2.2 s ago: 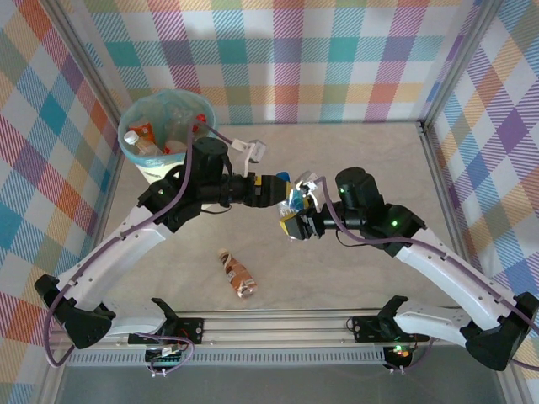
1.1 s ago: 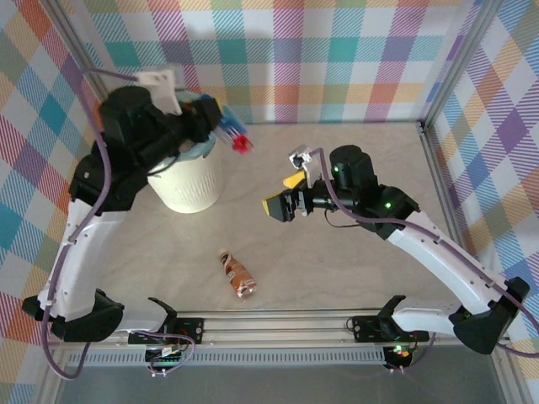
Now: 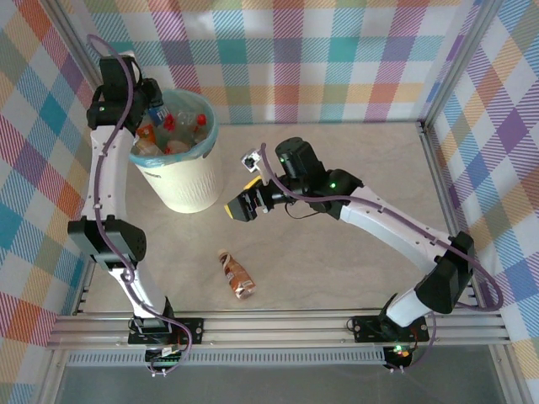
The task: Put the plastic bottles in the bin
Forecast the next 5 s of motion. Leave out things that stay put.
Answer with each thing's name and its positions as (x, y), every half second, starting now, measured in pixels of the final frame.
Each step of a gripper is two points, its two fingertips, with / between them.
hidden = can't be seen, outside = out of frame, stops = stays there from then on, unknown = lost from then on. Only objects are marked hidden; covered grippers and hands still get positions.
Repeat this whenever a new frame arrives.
clear bottle with blue cap and label: (158, 114) (159, 122) stops
brown-labelled plastic bottle: (237, 275) (236, 276) (235, 277) (236, 276) (237, 275) (237, 276) (237, 276) (237, 265) (235, 241) (233, 221) (224, 206)
robot's left gripper: (142, 91)/(151, 88) (145, 97)/(160, 93) (144, 83)/(152, 81) (159, 95)/(160, 95) (154, 92)/(162, 89) (141, 128)/(159, 122) (146, 204)/(166, 197) (149, 202)/(169, 194) (182, 179)/(199, 172) (222, 183)/(231, 182) (214, 173)/(220, 173)
robot's right gripper: (226, 208)/(244, 191) (226, 210)/(243, 192) (221, 214)/(237, 198) (218, 220)/(234, 206) (214, 230)/(230, 215) (225, 273)/(247, 254) (231, 293)/(252, 279) (241, 290)/(256, 280) (233, 254)/(247, 242) (230, 246)/(242, 232) (225, 249)/(245, 227)

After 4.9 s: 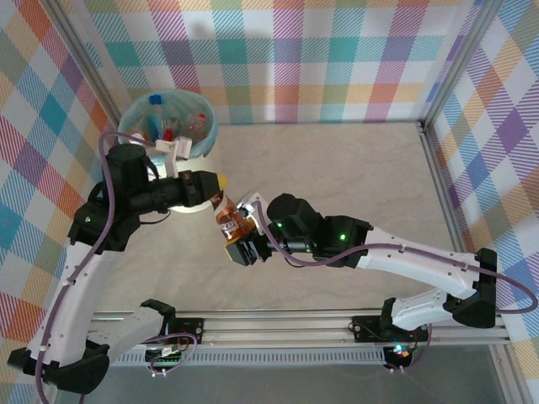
brown-labelled plastic bottle: (232, 221) (192, 153) (156, 129) (162, 133) (168, 138) stops
robot's left gripper: (221, 180)/(225, 179) (165, 111)/(175, 109) (133, 92)/(145, 89) (152, 109)/(162, 107) (154, 104)/(166, 102) (139, 96)/(168, 86) (150, 103)/(169, 97) (119, 141)/(147, 134) (141, 236)/(165, 225) (145, 233)/(169, 223) (157, 215)/(183, 210)
robot's right gripper: (227, 246)/(242, 229) (224, 234)/(249, 207) (222, 239)/(245, 210) (220, 245)/(243, 216) (217, 249)/(238, 220) (215, 237)/(238, 210) (218, 235)/(242, 209) (311, 159)/(347, 153) (359, 202)/(391, 203) (347, 200)/(376, 196) (353, 193)/(381, 191)

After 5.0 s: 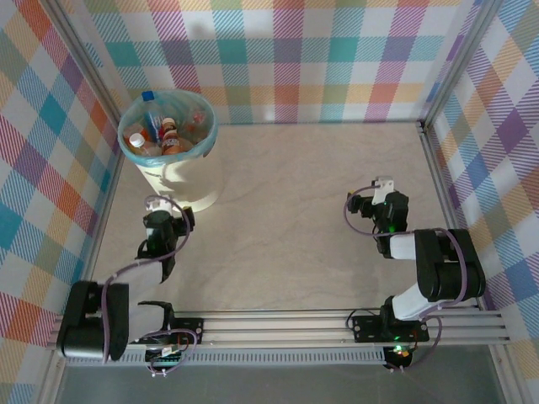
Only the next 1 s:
robot's left gripper: (158, 214)/(184, 209) (174, 201)/(198, 199) (174, 203)/(201, 201)

